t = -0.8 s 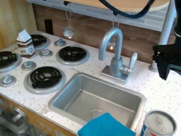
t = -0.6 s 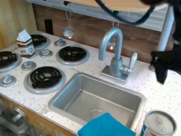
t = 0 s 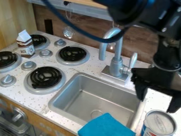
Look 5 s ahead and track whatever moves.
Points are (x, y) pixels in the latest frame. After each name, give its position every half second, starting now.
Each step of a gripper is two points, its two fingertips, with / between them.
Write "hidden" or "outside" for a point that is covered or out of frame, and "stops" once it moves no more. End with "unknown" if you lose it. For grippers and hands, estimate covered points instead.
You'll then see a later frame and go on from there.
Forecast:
tin can with blue and white label: (158, 131) (158, 131) (158, 131) (160, 129) (161, 123) (163, 117) (164, 113) (166, 109) (167, 105) (168, 100) (168, 98)
black robot gripper: (142, 101)/(169, 112) (137, 121)/(165, 131) (138, 135)/(165, 135) (146, 135)/(171, 135) (151, 132)/(175, 135) (150, 123)/(173, 134) (151, 117)/(174, 127) (153, 113)/(176, 123) (156, 110)/(178, 120) (157, 104)/(178, 114) (150, 111)/(171, 120)

